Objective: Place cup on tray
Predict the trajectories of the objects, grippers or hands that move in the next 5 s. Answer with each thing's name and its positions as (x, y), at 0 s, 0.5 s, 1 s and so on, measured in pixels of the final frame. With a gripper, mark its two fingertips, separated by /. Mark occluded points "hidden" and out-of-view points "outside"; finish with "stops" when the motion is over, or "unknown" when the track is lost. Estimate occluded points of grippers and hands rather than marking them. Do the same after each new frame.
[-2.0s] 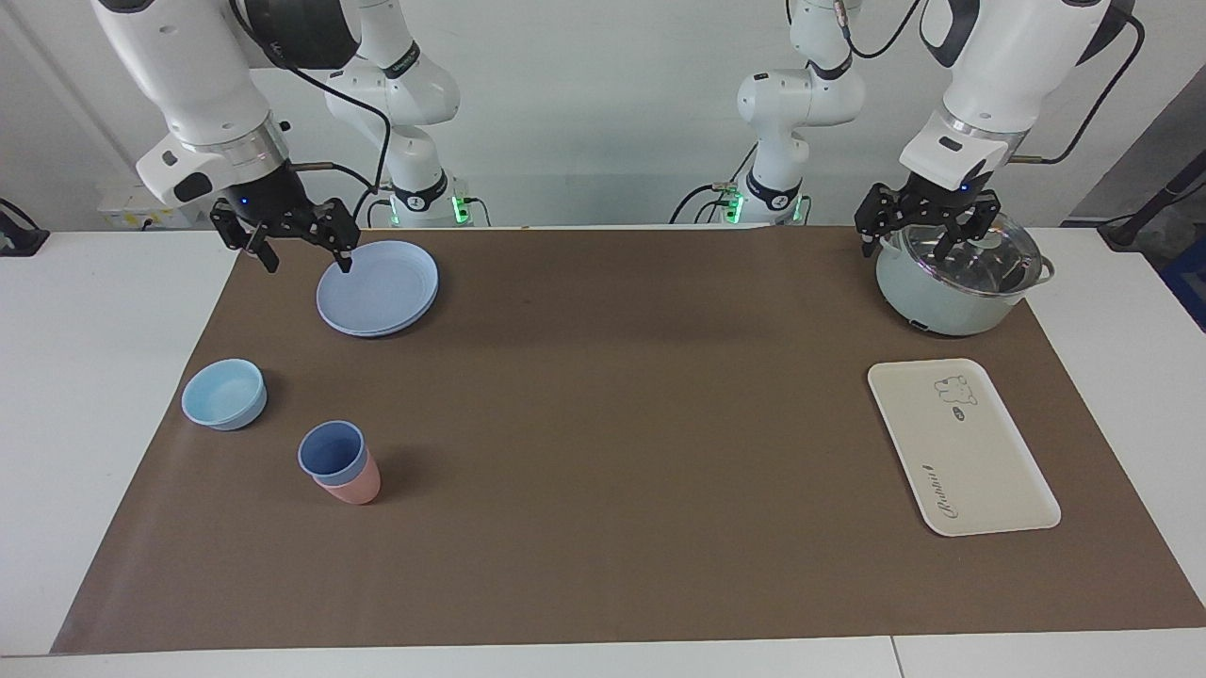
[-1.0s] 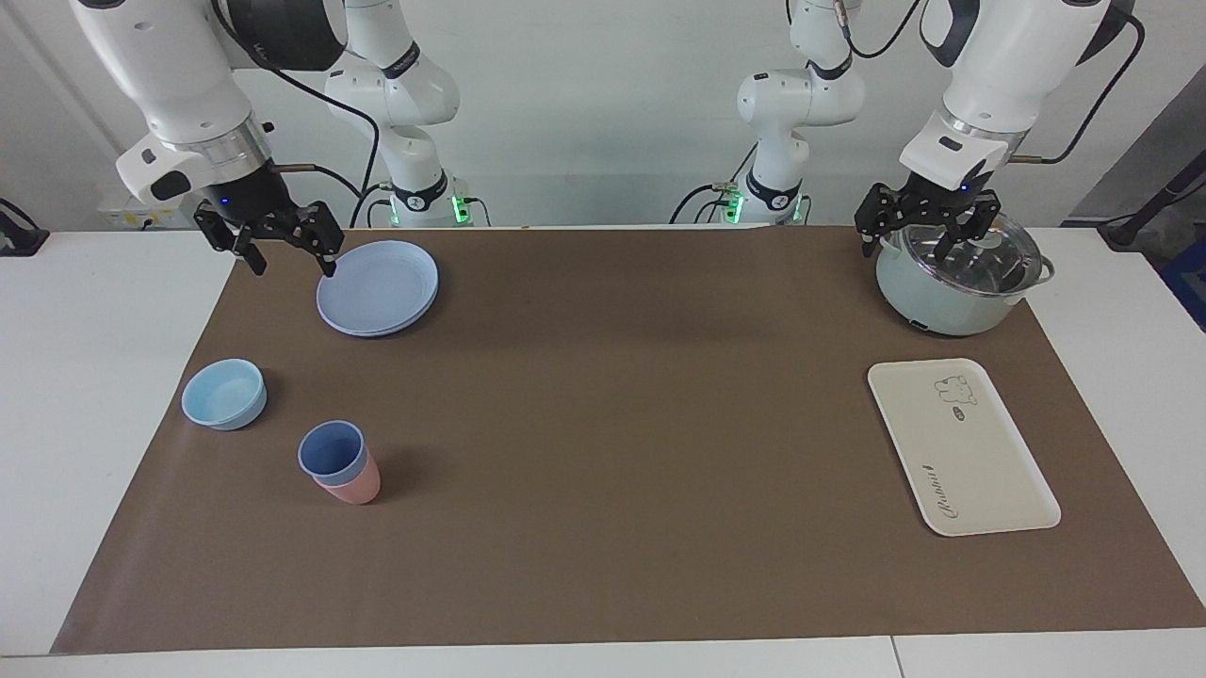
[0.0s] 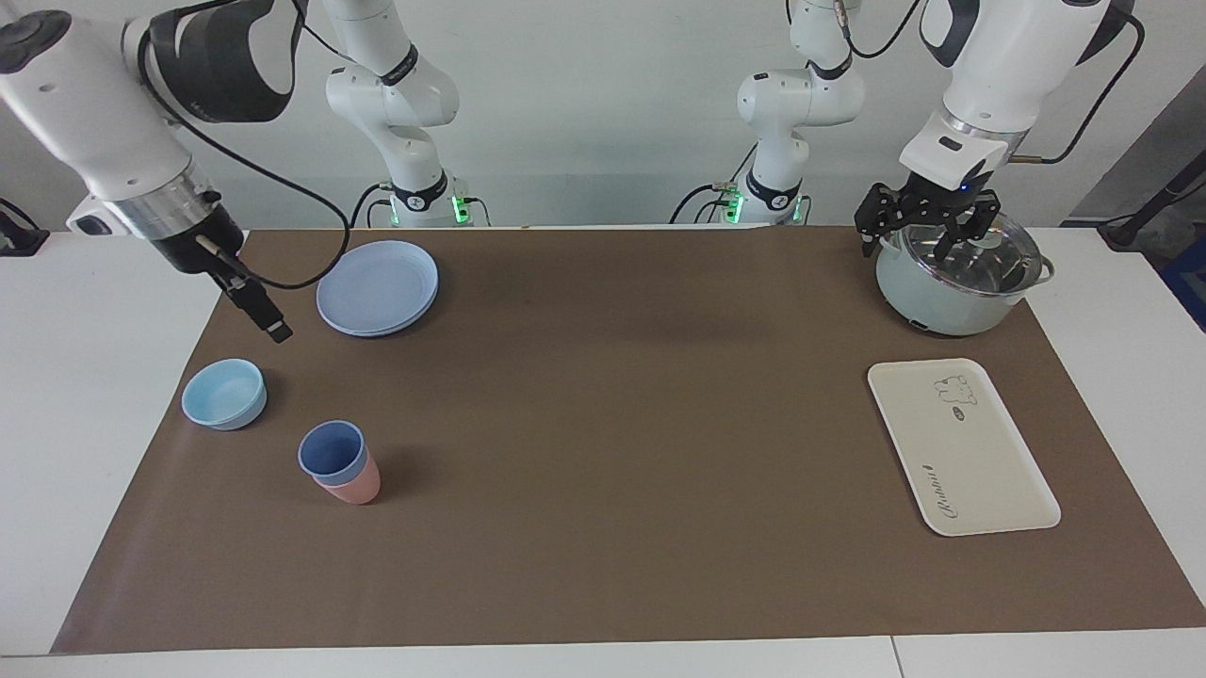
blue cup: (339, 460) (339, 460) (339, 460) (339, 460) (339, 460) (339, 460) (339, 460) (339, 460) (344, 457) (357, 443) (409, 410)
pink cup: (347, 471) (347, 471) (347, 471) (347, 471) (347, 471) (347, 471) (347, 471) (347, 471) (351, 469) (362, 458) (413, 429)
robot's right gripper: (256, 301)/(286, 332) (248, 376)/(259, 419) (233, 420)/(229, 469) (260, 453)/(252, 504) (293, 453)/(281, 507) (319, 453)/(308, 507) (346, 457)/(337, 510) (362, 457)/(351, 509) (367, 453)/(355, 505) (376, 450)/(369, 492) (430, 418)/(428, 459)

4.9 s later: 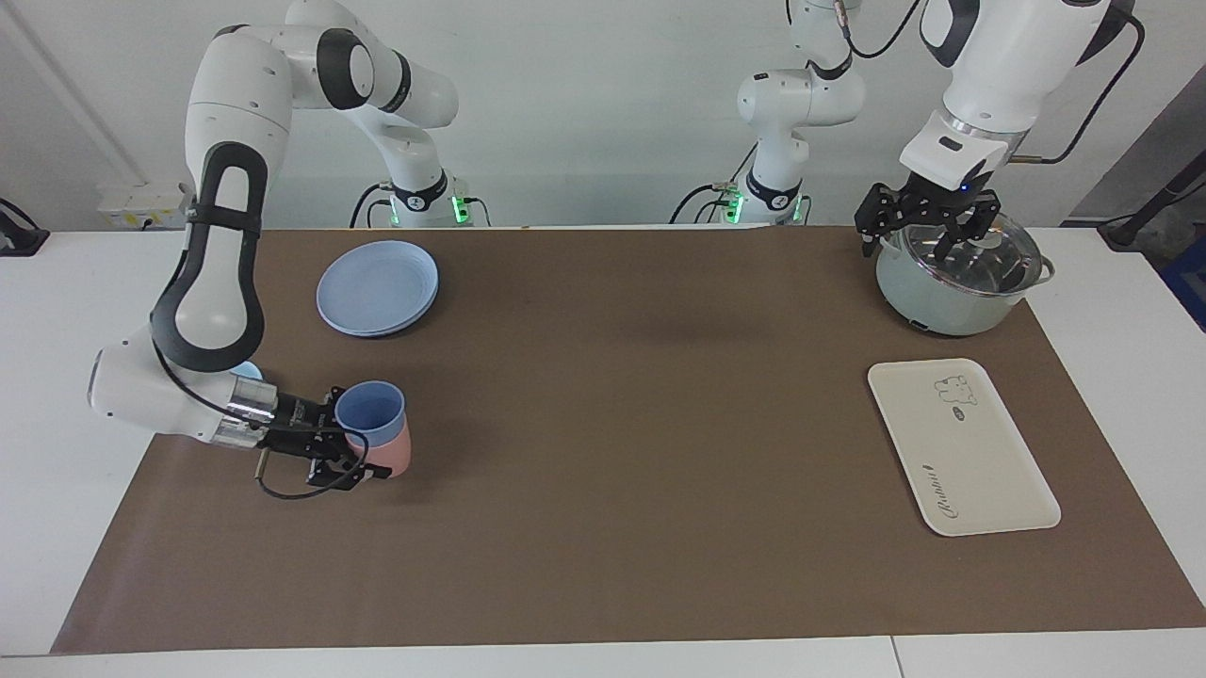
blue cup: (375, 422) (490, 381) (599, 329) (622, 296) (627, 299) (631, 301) (631, 303) (634, 299) (652, 268) (724, 244) (854, 283)
pink cup: (381, 441) (490, 402) (593, 350) (616, 320) (621, 324) (624, 326) (624, 327) (625, 328) (627, 327) (626, 327) (604, 340)
robot's left gripper: (871, 251)/(937, 254) (871, 251)/(937, 254) (843, 259)/(905, 261) (688, 256)/(742, 253) (677, 240)/(722, 238) (652, 277)/(690, 273) (640, 295)/(658, 292) (655, 295)/(659, 294) (670, 260)/(673, 259) (733, 217)/(736, 216) (909, 268)/(912, 267)
robot's right gripper: (406, 426)/(403, 467) (510, 387)/(510, 430) (591, 344)/(595, 386) (615, 312)/(621, 353) (621, 317)/(626, 358) (623, 320)/(628, 360) (623, 322)/(626, 363) (623, 323)/(626, 363) (627, 319)/(631, 360) (622, 324)/(625, 365) (615, 329)/(617, 370)

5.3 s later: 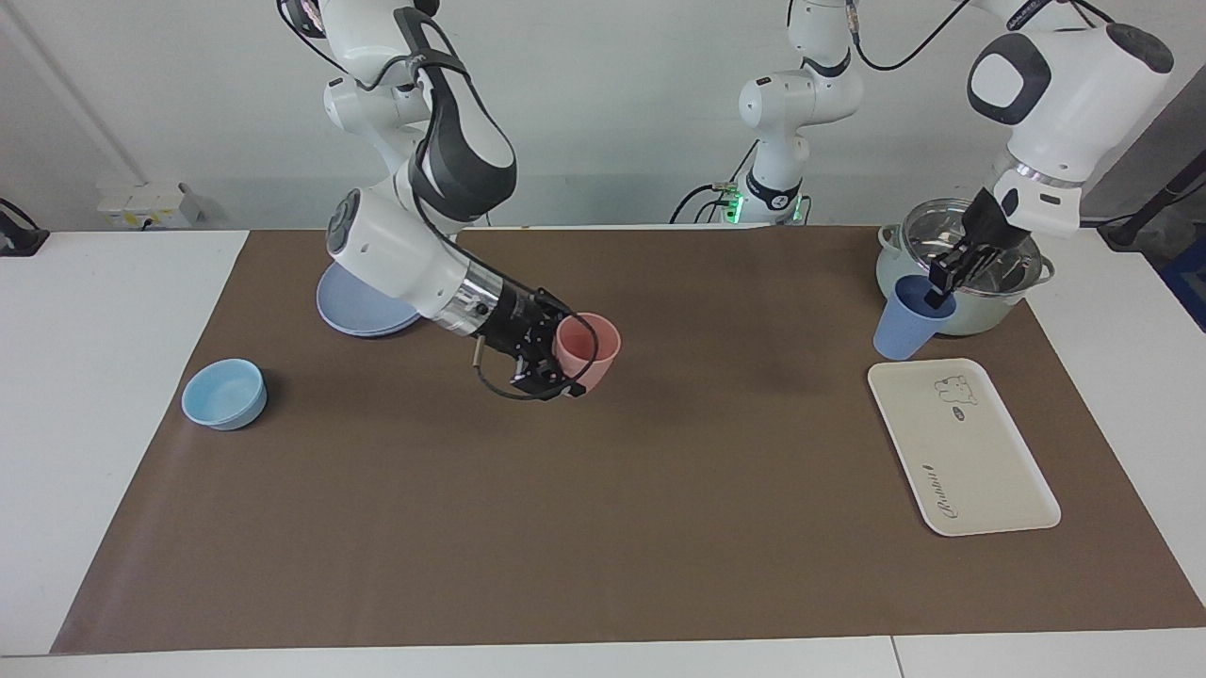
blue cup: (912, 318) (950, 373) (954, 384) (949, 399) stops
pink cup: (586, 350) (486, 408) (441, 433) (371, 458) (364, 462) (350, 463) stops
robot's left gripper: (935, 302)/(937, 301) (973, 361)/(975, 360) (976, 375)/(978, 374) (969, 386)/(972, 386) (961, 389)/(994, 381) (935, 335)/(991, 334) (847, 278)/(909, 283) (865, 218)/(931, 223) (873, 235)/(936, 240) (887, 232)/(952, 235) (881, 231)/(946, 234)
robot's right gripper: (589, 347)/(585, 390) (498, 401)/(481, 445) (428, 446)/(408, 488) (389, 451)/(370, 494) (390, 454)/(373, 496) (376, 455)/(356, 496) (356, 448)/(331, 498) (309, 421)/(292, 470) (295, 390)/(309, 432) (311, 376)/(364, 394) (297, 313)/(360, 323)

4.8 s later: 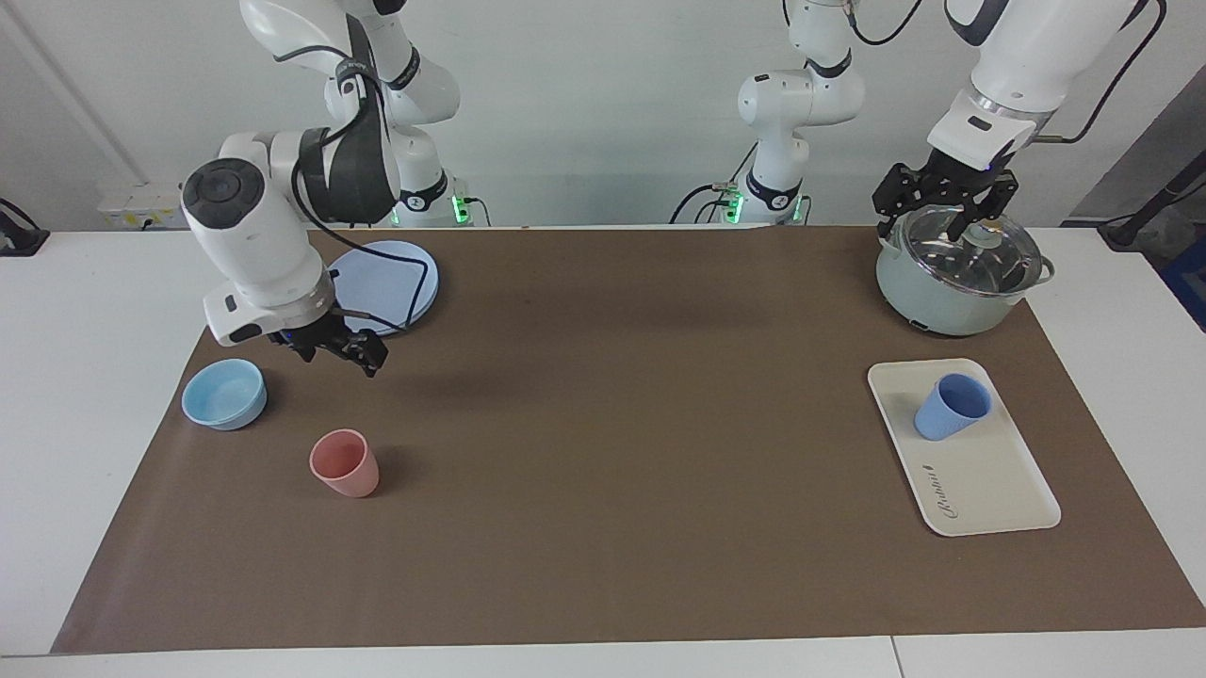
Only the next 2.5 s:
robot's right gripper: (310, 350)/(370, 363) (282, 277)/(347, 286) (269, 268)/(336, 273) (286, 266)/(352, 269) (284, 256)/(352, 258) (293, 257)/(361, 257)

